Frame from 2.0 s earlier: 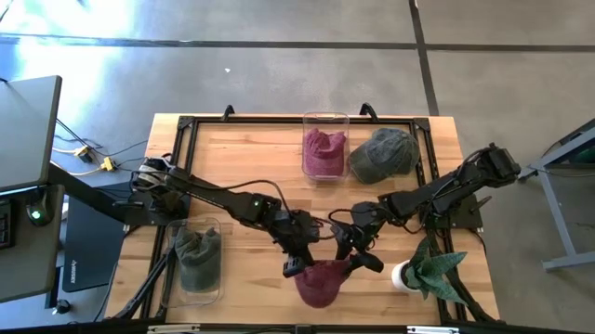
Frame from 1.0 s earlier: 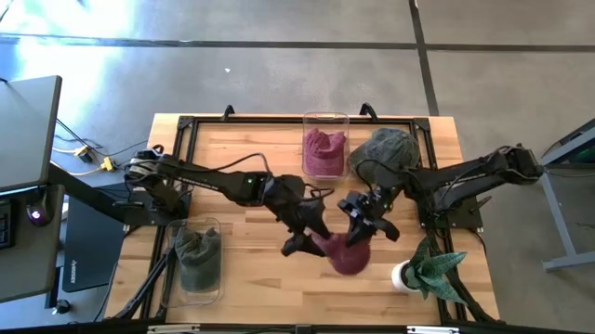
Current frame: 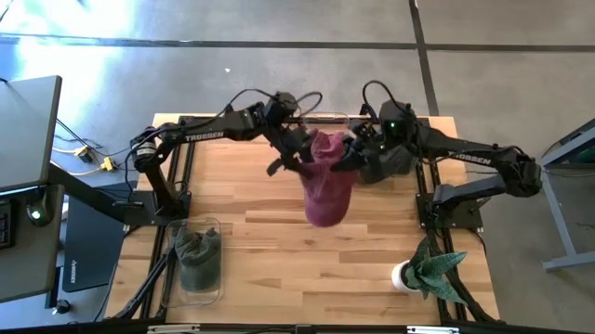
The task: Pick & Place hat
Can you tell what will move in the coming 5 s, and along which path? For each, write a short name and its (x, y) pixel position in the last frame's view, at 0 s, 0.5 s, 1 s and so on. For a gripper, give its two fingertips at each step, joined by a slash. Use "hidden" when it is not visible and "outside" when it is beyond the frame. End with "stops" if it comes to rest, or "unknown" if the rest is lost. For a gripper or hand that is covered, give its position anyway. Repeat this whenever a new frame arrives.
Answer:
maroon cap: (327, 192) (326, 142) (325, 141) (325, 147) stops
robot's left gripper: (318, 174)/(313, 179) (324, 129)/(324, 130) (328, 134)/(328, 134) (327, 145)/(327, 145) (325, 144)/(324, 146) (319, 126)/(320, 133) (312, 109)/(316, 116) (298, 131)/(299, 131) (314, 134)/(314, 135) stops
robot's right gripper: (330, 169)/(330, 169) (336, 120)/(336, 120) (334, 119)/(334, 119) (331, 127)/(331, 127) (332, 137)/(332, 137) (331, 132)/(333, 129) (341, 120)/(345, 116) (354, 133)/(355, 132) (345, 135)/(345, 135) (344, 133)/(345, 133) (342, 128)/(344, 127)

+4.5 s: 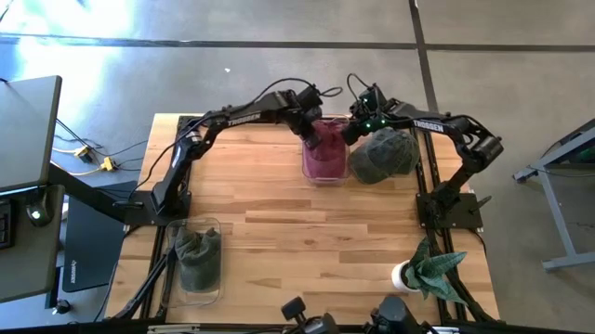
robot's left gripper: (311, 135)/(311, 135) (309, 135)/(310, 135) (312, 129)/(312, 130) (324, 127)/(324, 127) (329, 127)/(329, 127) (340, 129)/(340, 129) (323, 128)/(323, 128) (308, 134)/(308, 134) (308, 136)/(308, 136) stops
robot's right gripper: (344, 133)/(345, 133) (342, 128)/(344, 127) (343, 133)/(343, 133) (350, 124)/(350, 124) (360, 131)/(360, 130) (368, 127)/(368, 127) (365, 128)/(365, 128) (352, 133)/(352, 133) (345, 131)/(345, 131) (351, 128)/(351, 128) (340, 133)/(340, 133)

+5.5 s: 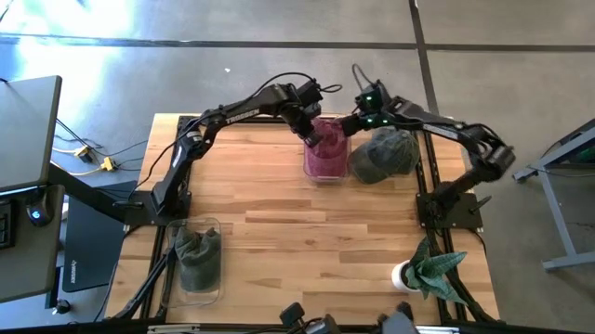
dark grey cap: (384, 155) (384, 155) (384, 156) (384, 158) (390, 152) (392, 141) (369, 180) (339, 206) (320, 238) (322, 267) (318, 279)
robot's left gripper: (310, 136)/(310, 136) (316, 138)/(316, 138) (305, 149)/(305, 149) (303, 150)/(303, 150) (306, 149)/(306, 149) (303, 140)/(303, 140) (289, 124)/(289, 124) (268, 152)/(268, 152) (264, 182)/(264, 182) (252, 197)/(252, 197) (249, 217)/(249, 217)
robot's right gripper: (347, 124)/(347, 124) (391, 138)/(398, 137) (393, 136)/(408, 135) (388, 137)/(402, 138) (389, 145)/(392, 145) (401, 115)/(402, 115) (375, 164)/(376, 164) (336, 197)/(337, 196) (326, 255)/(326, 253) (339, 281)/(341, 275) (342, 287)/(345, 279)

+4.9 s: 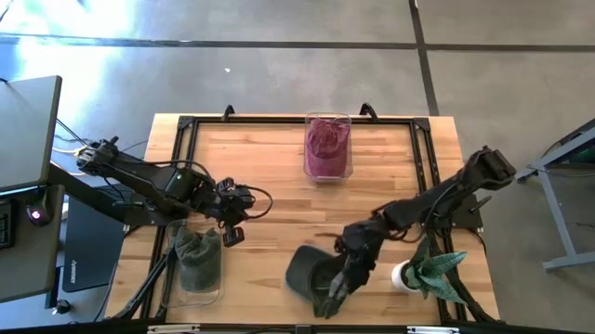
dark grey cap: (318, 279) (319, 280) (318, 275) (312, 255) (315, 256) (318, 255) (318, 252) (319, 249) (320, 245) stops
robot's left gripper: (249, 218)/(249, 218) (241, 209)/(241, 209) (240, 207)/(240, 207) (240, 206)/(240, 206) (244, 211)/(244, 211) (266, 236)/(266, 237) (273, 229)/(273, 230) (276, 227)/(276, 228) (275, 223)/(275, 224) (245, 212)/(245, 213) (254, 213)/(254, 213)
robot's right gripper: (350, 293)/(355, 285) (314, 243)/(319, 234) (310, 259)/(313, 253) (323, 226)/(324, 226) (326, 219)/(336, 216) (363, 283)/(358, 274) (326, 268)/(326, 267) (319, 251)/(319, 251) (328, 254)/(328, 254) (341, 238)/(341, 238) (318, 255)/(318, 255)

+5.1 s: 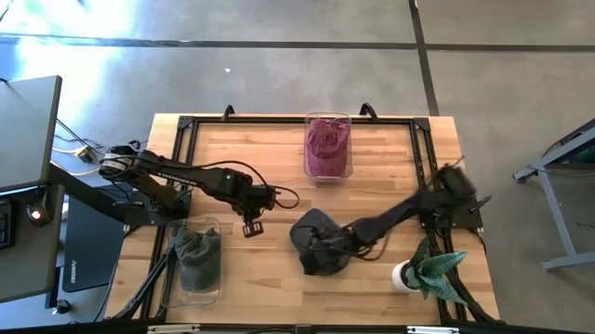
dark grey cap: (320, 242) (313, 238) (313, 239) (313, 240) (310, 240) (308, 236) (309, 230) (310, 232) (311, 237) (313, 241) (315, 240)
robot's left gripper: (257, 214)/(257, 215) (249, 221)/(249, 221) (258, 232)/(258, 233) (269, 239)/(269, 240) (300, 233)/(300, 234) (299, 237)/(299, 237) (307, 238)/(304, 249) (300, 247)/(297, 265) (298, 255)/(297, 258) (288, 250)/(287, 251) (288, 244)/(288, 244)
robot's right gripper: (310, 257)/(310, 257) (312, 249)/(312, 249) (342, 268)/(334, 257) (346, 247)/(339, 239) (331, 254)/(330, 253) (330, 247)/(330, 247) (324, 245)/(324, 244) (323, 242)/(323, 241) (324, 248)/(324, 248) (329, 260)/(329, 259) (343, 274)/(333, 263)

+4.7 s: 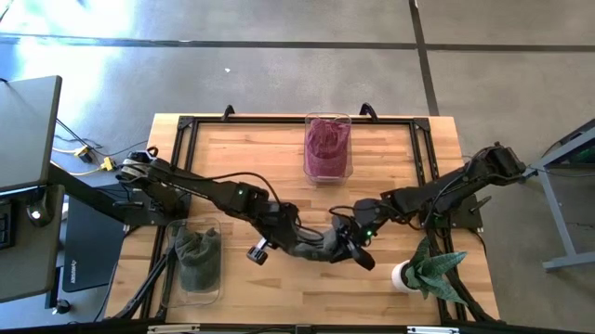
dark grey cap: (314, 242) (315, 239) (314, 237) (311, 236) (308, 238) (305, 247) (301, 247) (304, 244) (302, 238) (301, 238) (297, 249)
robot's left gripper: (288, 248)/(287, 248) (288, 243)/(288, 243) (286, 238)/(286, 238) (286, 237)/(285, 238) (284, 237)/(284, 238) (276, 237)/(276, 237) (266, 240)/(262, 247) (289, 263)/(285, 276) (294, 255)/(294, 267) (297, 261)/(298, 266) (292, 274)/(292, 274)
robot's right gripper: (330, 261)/(329, 258) (348, 279)/(336, 265) (348, 265)/(337, 251) (330, 269)/(321, 258) (316, 261)/(312, 256) (329, 280)/(328, 279) (324, 267)/(324, 266) (325, 259)/(324, 258) (320, 248)/(319, 247) (319, 247)/(318, 246) (327, 245)/(322, 235)

